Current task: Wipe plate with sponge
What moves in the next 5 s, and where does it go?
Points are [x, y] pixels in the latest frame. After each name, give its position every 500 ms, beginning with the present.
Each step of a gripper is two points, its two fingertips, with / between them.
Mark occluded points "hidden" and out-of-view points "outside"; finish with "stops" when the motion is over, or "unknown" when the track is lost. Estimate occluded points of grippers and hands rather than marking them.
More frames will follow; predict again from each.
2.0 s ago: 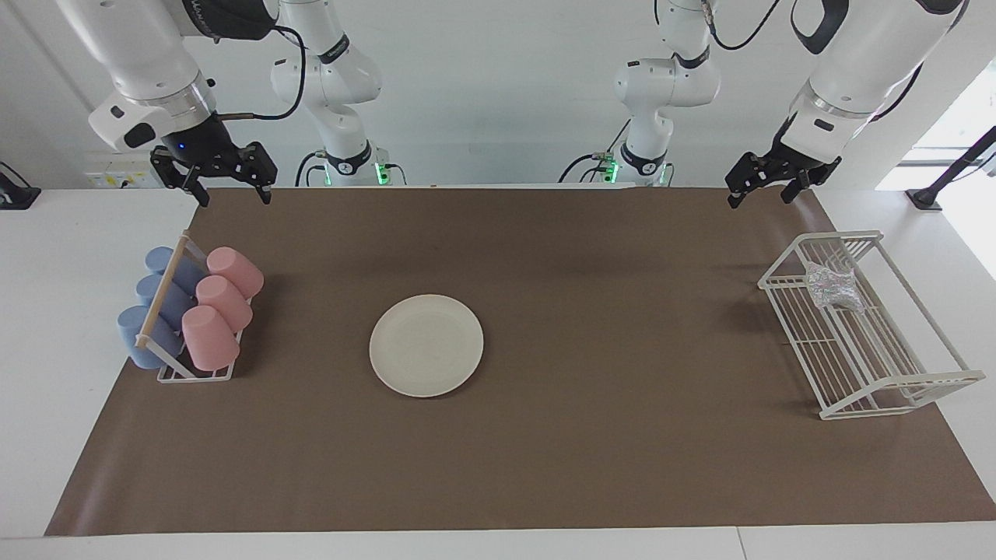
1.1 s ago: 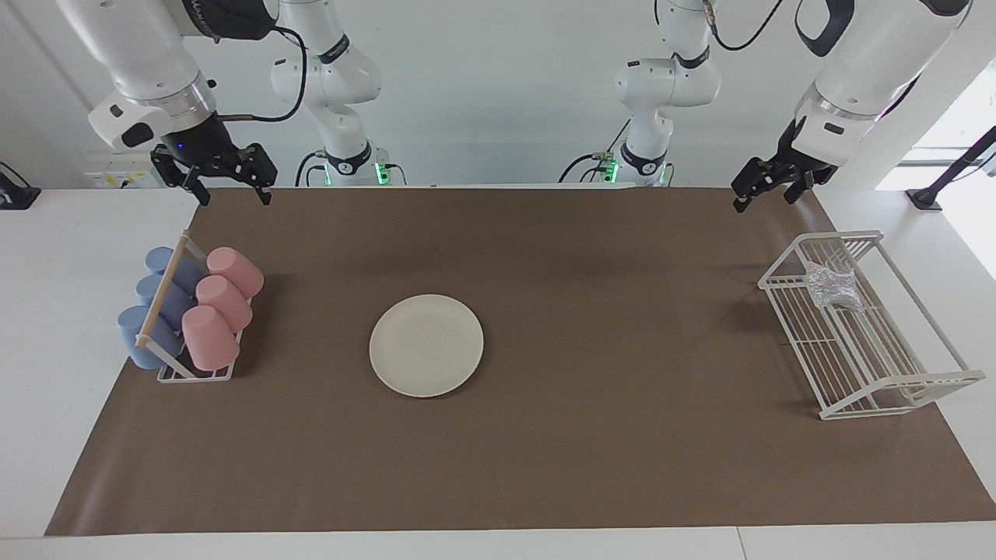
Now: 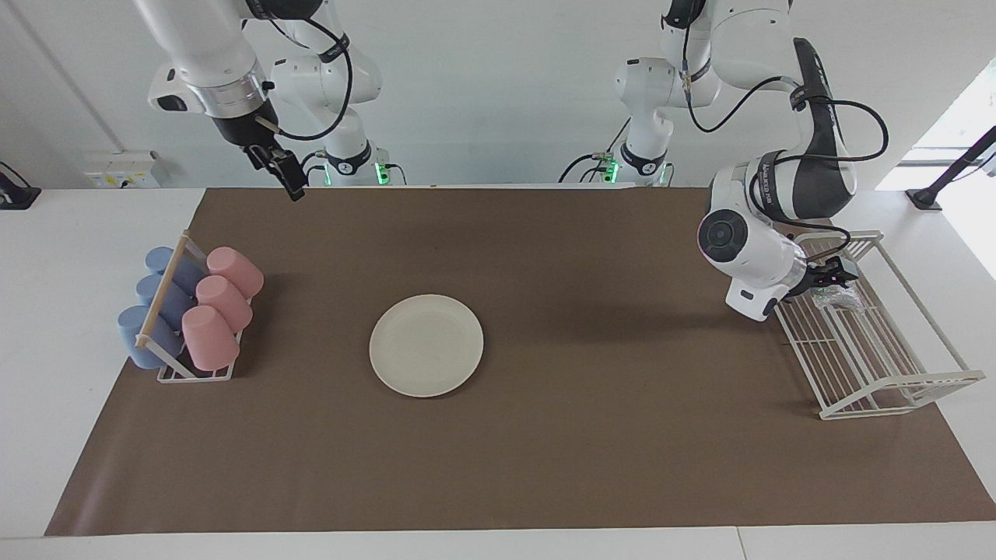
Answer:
silver mesh sponge: [833, 288] [833, 288] [839, 289] [782, 263] [722, 236] [652, 217] [587, 199] [541, 181] [523, 173] stops
robot's left gripper: [793, 297]/[845, 282] [807, 295]/[844, 284] [826, 289]/[828, 289] [802, 262]/[804, 261] [732, 221]/[734, 221] [666, 217]/[667, 217] [606, 191]/[606, 191] [563, 179]/[563, 180] [544, 171]/[544, 172] stops
robot's right gripper: [265, 167]/[300, 197] [309, 152]/[327, 191] [316, 148]/[332, 187] [332, 145]/[341, 186] [349, 142]/[357, 182] [349, 140]/[358, 180] [363, 138]/[370, 177] [437, 135]/[440, 170] [509, 135]/[509, 167] [513, 147]/[513, 177] [514, 154]/[512, 184]

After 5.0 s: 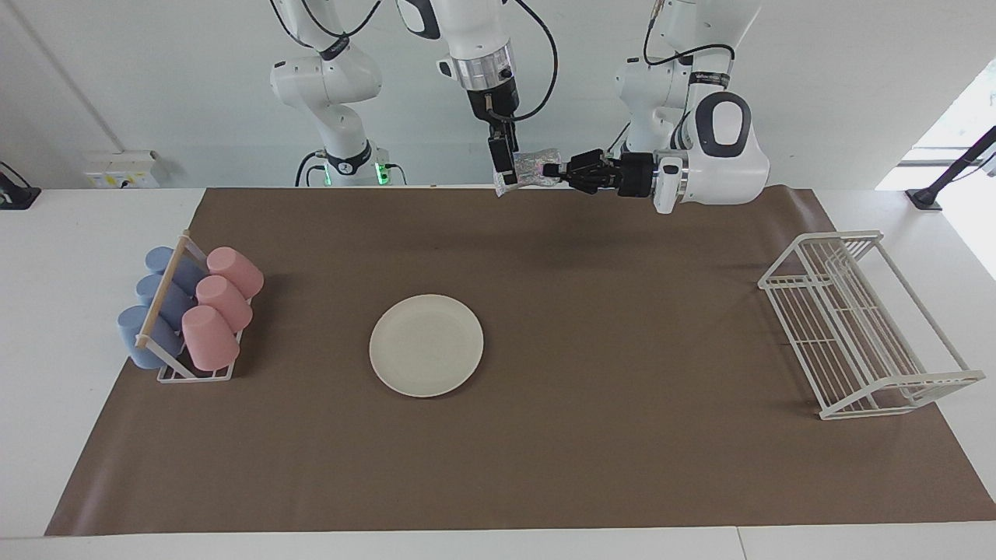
silver mesh sponge: [526, 173] [526, 174] [528, 174] [525, 176] [477, 248] [450, 301] [445, 317] [409, 332] [455, 322] [421, 336] [435, 333]
robot's left gripper: [547, 170]/[547, 171] [548, 170]/[548, 171] [548, 170]/[548, 171] [558, 163]/[560, 183] [592, 184]/[604, 204] [626, 223]/[652, 236] [652, 236]/[687, 245] stops
robot's right gripper: [514, 154]/[512, 184] [517, 170]/[517, 181] [518, 174]/[518, 177] [515, 177]/[515, 179] [464, 253]/[465, 256] [437, 307]/[438, 309] [435, 325]/[436, 327] [396, 340]/[397, 342] [444, 330]/[445, 332] [414, 343]/[416, 346] [407, 347]/[408, 349]

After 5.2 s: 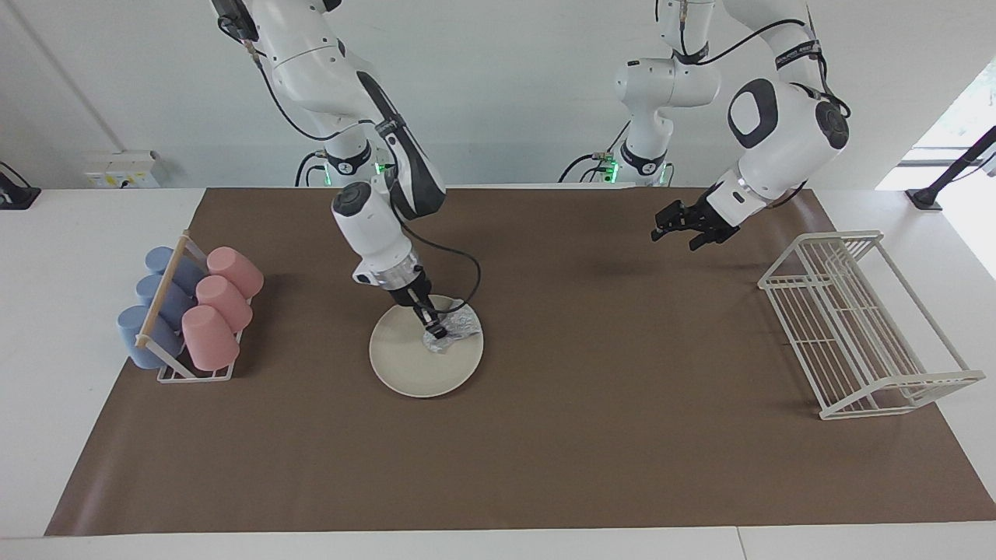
silver mesh sponge: [451, 328] [461, 320] [471, 295] [506, 249] [548, 212] [556, 208] [555, 208] [555, 210] [570, 217] [618, 236] [687, 248]
robot's left gripper: [655, 238]/[690, 247] [656, 238]/[690, 247] [646, 237]/[677, 244] [626, 212]/[637, 224] [593, 200]/[597, 215] [584, 204]/[588, 219] [569, 205]/[571, 211] [570, 206]/[571, 206] [582, 209]/[582, 210] [626, 231]/[627, 231] [695, 236]/[697, 235]
robot's right gripper: [439, 335]/[441, 337] [451, 329]/[452, 332] [453, 307]/[454, 310] [489, 248]/[490, 251] [543, 209]/[543, 212] [542, 210]/[543, 213] [542, 211]/[543, 214] [542, 210]/[542, 214] [494, 201]/[506, 226] [366, 181]/[403, 210] [262, 177]/[314, 192]

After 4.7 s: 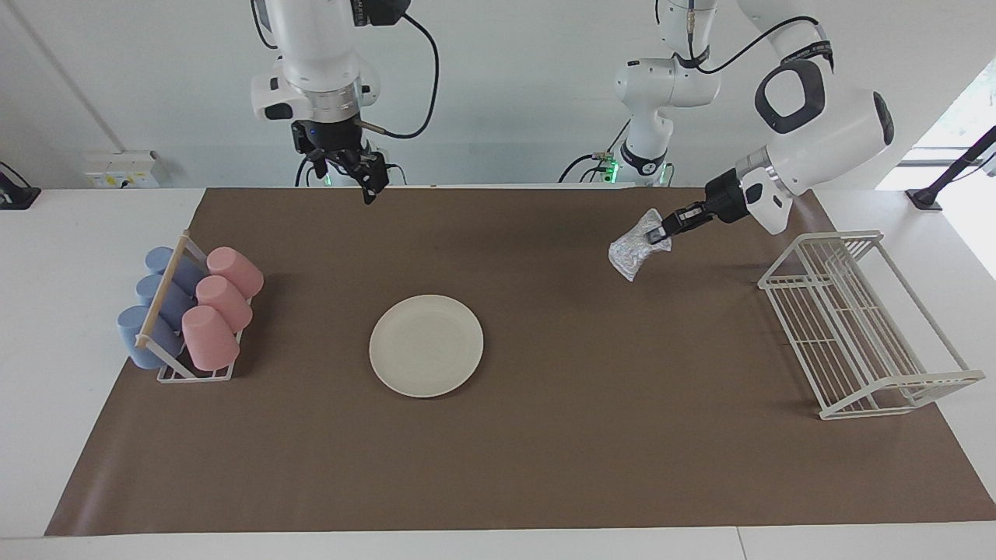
silver mesh sponge: [638, 244] [712, 250] [797, 253] [846, 265] [846, 282] [840, 289] stops
robot's left gripper: [651, 238]/[652, 238] [713, 237]/[715, 236] [800, 230]/[802, 228] [838, 251]/[841, 249] [834, 272]/[836, 271] [823, 283]/[825, 281] [809, 293]/[836, 273] [799, 297]/[842, 267] [799, 297]/[841, 267] [796, 298]/[839, 266] [789, 281]/[834, 249]
robot's right gripper: [327, 177]/[371, 201] [250, 178]/[302, 191] [243, 194]/[300, 198] [227, 214]/[286, 212] [214, 208]/[273, 208] [211, 214]/[268, 213] [202, 212]/[259, 212] stops

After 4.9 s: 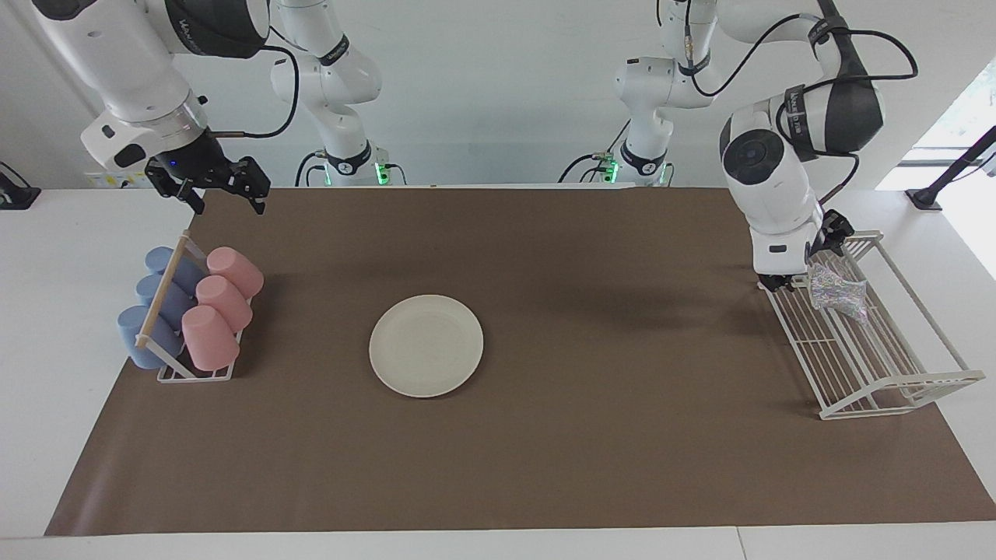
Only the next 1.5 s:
robot's left gripper: [793, 285]/[837, 252] [773, 228]/[817, 206] [744, 205]/[790, 194] [750, 198]/[796, 190]

